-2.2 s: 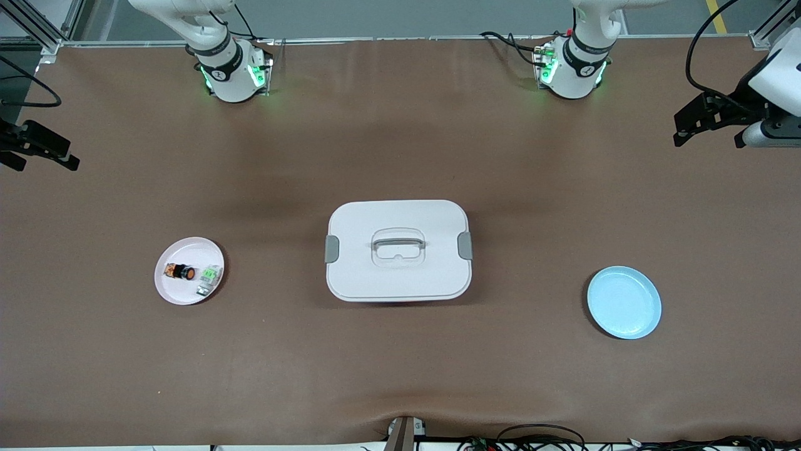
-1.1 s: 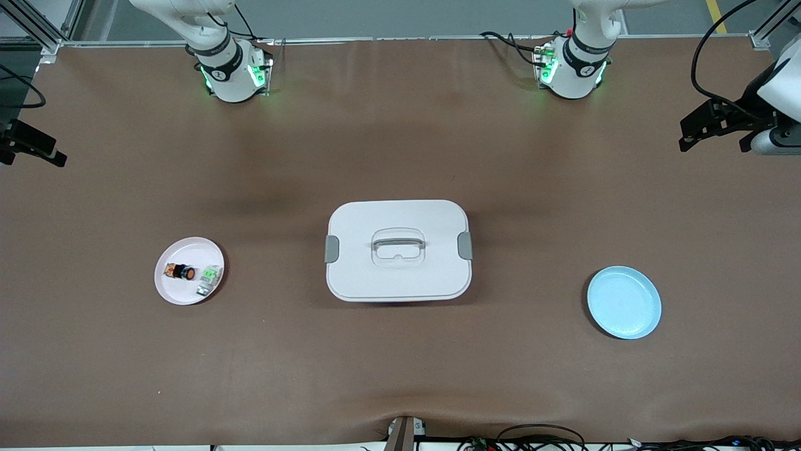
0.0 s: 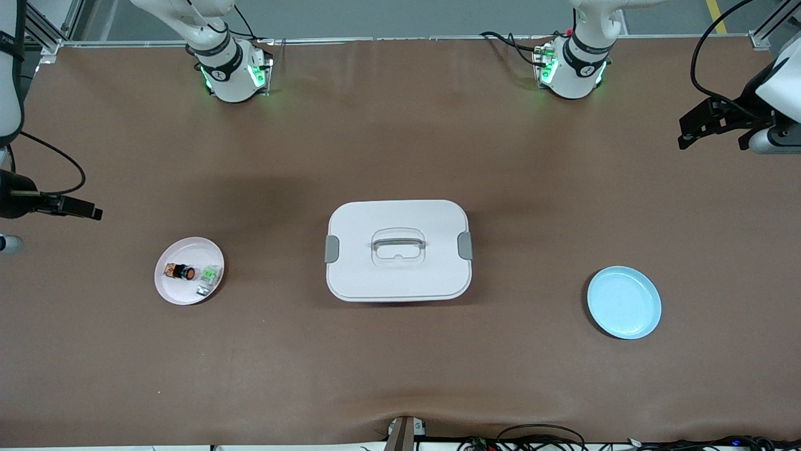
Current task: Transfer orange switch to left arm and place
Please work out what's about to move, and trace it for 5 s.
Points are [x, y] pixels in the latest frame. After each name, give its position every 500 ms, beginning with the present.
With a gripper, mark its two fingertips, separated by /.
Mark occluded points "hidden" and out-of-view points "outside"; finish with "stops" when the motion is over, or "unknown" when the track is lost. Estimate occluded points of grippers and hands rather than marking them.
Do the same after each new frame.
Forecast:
robot's right gripper: [59, 210]/[99, 215] [81, 234]/[117, 239] [111, 246]/[143, 254] [138, 258]/[168, 266] [151, 258]/[180, 265] [160, 259]/[190, 265] [161, 261]/[190, 267] [161, 265]/[191, 270] stops

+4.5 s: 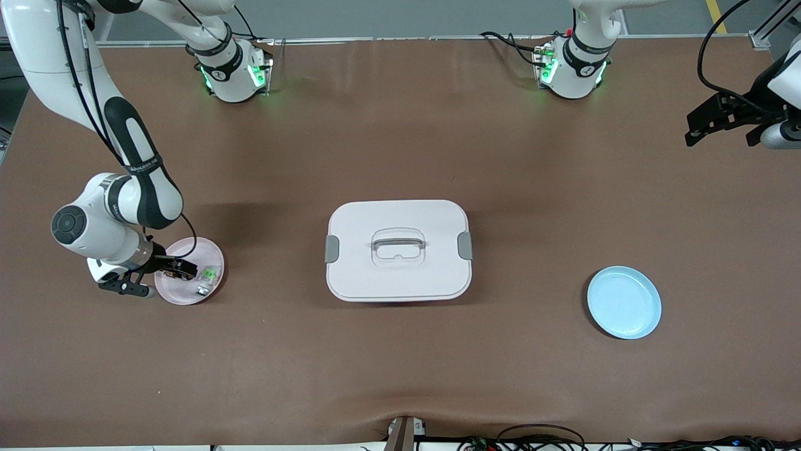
orange and black switch: [180, 271] [180, 271] [180, 271] [181, 268] [190, 259] [227, 244] [283, 231] [342, 216] [391, 205] [439, 195] [451, 191]
robot's left gripper: [689, 142]/[745, 142] [690, 142]/[746, 141] [690, 141]/[745, 141] [689, 141]/[745, 141] [689, 142]/[744, 142] [689, 142]/[745, 142] [689, 142]/[744, 142] [670, 164]/[723, 166] [641, 192]/[689, 198] [588, 193]/[627, 205] [542, 196]/[576, 208]
robot's right gripper: [163, 267]/[192, 273] [163, 268]/[193, 274] [168, 270]/[190, 274] [170, 267]/[191, 271] [176, 255]/[196, 265] [220, 238]/[234, 255] [280, 222]/[292, 246] [343, 200]/[352, 228] [397, 188]/[403, 219] [441, 184]/[444, 217] [467, 167]/[468, 201]

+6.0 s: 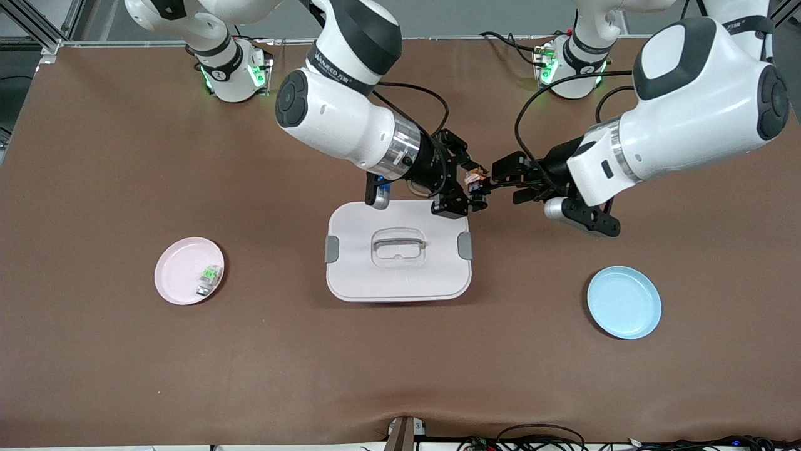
orange and black switch: [476, 183] [476, 184] [477, 187] [484, 193] [498, 206] [531, 223] [599, 239] [629, 254] [639, 270] [637, 287] [628, 298]
robot's left gripper: [486, 185]/[514, 197] [472, 186]/[497, 197] [470, 186]/[483, 192] [472, 187]/[485, 193] [489, 196]/[502, 201] [523, 214]/[537, 219] [592, 230]/[605, 237] [625, 244]/[637, 253] [637, 263]/[648, 273] [638, 282]/[646, 294] [630, 293]/[634, 306]
robot's right gripper: [479, 172]/[479, 206] [479, 173]/[480, 207] [481, 177]/[481, 211] [483, 177]/[483, 211] [481, 171]/[480, 217] [475, 179]/[474, 225] [446, 176]/[462, 213] [335, 200]/[375, 213] [234, 226]/[282, 220] [148, 244]/[200, 232] [85, 242]/[141, 234]

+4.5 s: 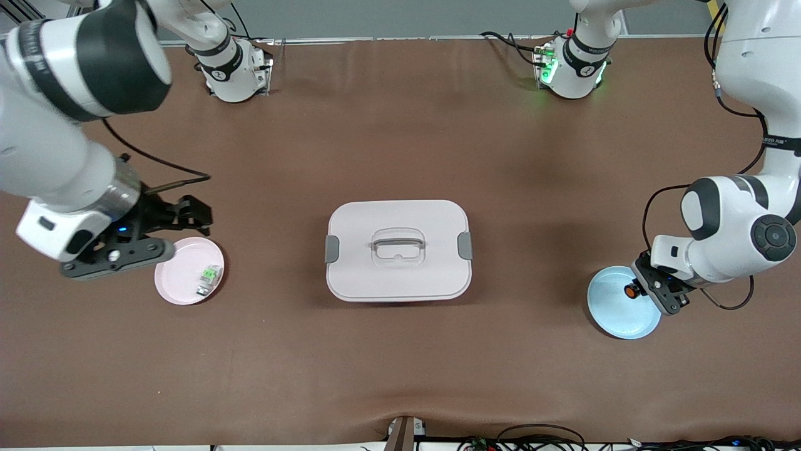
orange and black switch: [637, 287] [628, 298] stops
robot's left gripper: [637, 281]/[645, 293] [630, 293]/[634, 305] [629, 295]/[630, 307] [630, 295]/[630, 310] [638, 291]/[640, 324] [651, 287]/[661, 323] [656, 268]/[684, 302] [657, 250]/[697, 274] [655, 231]/[701, 243] [621, 208]/[667, 204] [662, 188]/[711, 181]
robot's right gripper: [152, 244]/[204, 231] [89, 243]/[145, 234] [34, 234]/[91, 231] outside/[55, 222] outside/[45, 202] [1, 196]/[54, 198] [22, 173]/[72, 175] [26, 173]/[75, 175] [28, 172]/[77, 174] stops

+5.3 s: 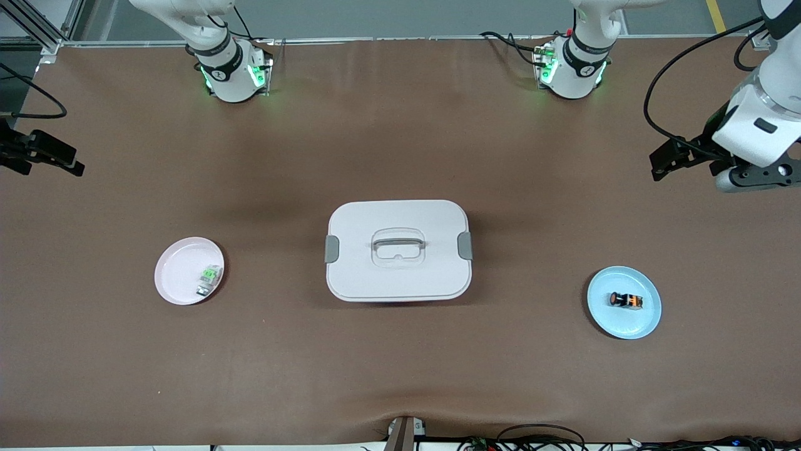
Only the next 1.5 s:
robot's left gripper: [657, 176]/[710, 171] [672, 156]/[726, 152] [669, 133]/[724, 131] [674, 125]/[729, 123]

